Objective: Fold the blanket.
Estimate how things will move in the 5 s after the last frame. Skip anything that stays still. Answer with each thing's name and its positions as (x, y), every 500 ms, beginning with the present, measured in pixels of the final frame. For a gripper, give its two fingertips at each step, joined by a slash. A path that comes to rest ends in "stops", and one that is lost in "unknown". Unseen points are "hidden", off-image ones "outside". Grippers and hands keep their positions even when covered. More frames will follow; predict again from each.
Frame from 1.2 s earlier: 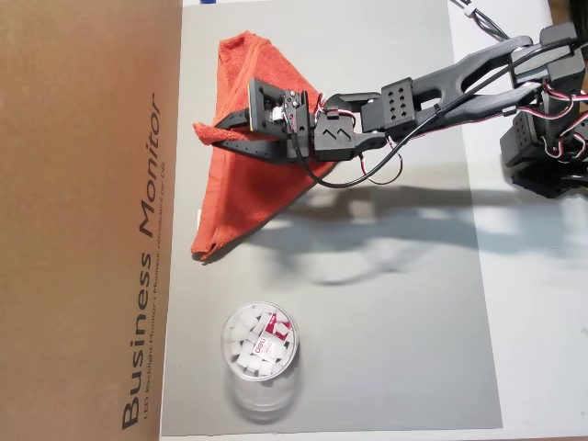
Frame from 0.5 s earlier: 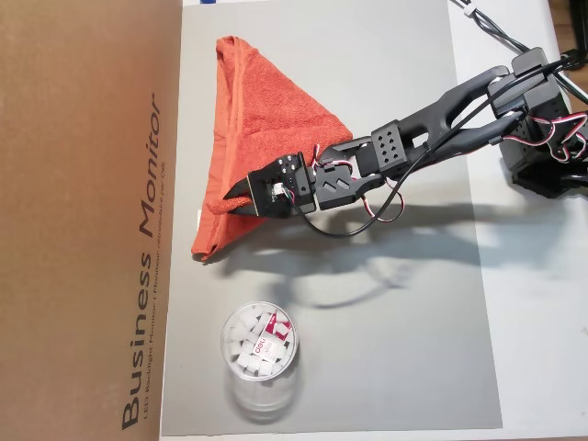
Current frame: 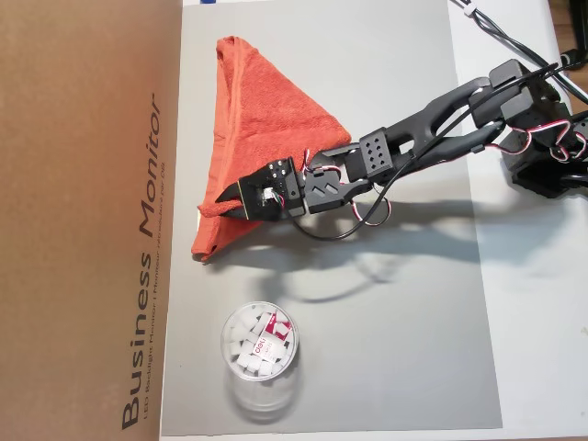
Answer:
gripper: (214, 210)/(214, 208) (207, 218)/(206, 216) (211, 223)/(211, 222) (213, 230)/(209, 214) (216, 246)/(213, 231) (226, 275)/(220, 260) (221, 269)/(219, 265) (211, 263)/(211, 263) (206, 214)/(206, 214) (223, 144)/(223, 144) (254, 97)/(254, 97)

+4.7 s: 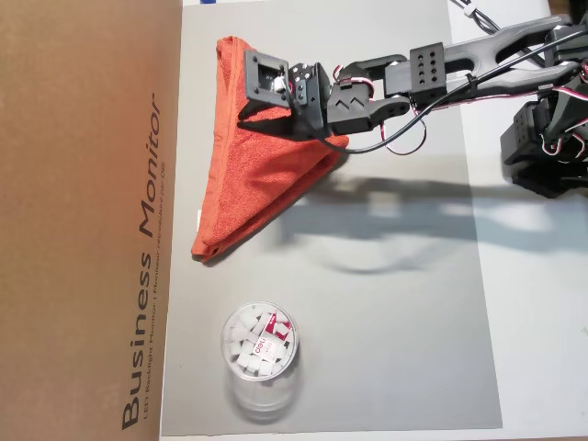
gripper: (235, 120)/(235, 120) (267, 91)/(267, 91) (304, 84)/(304, 84) (343, 90)/(343, 90) (368, 110)/(368, 110) (379, 120)/(379, 120) (383, 131)/(383, 131) (397, 149)/(397, 149) (417, 160)/(417, 160) (434, 165)/(434, 165) (434, 165)/(434, 165)

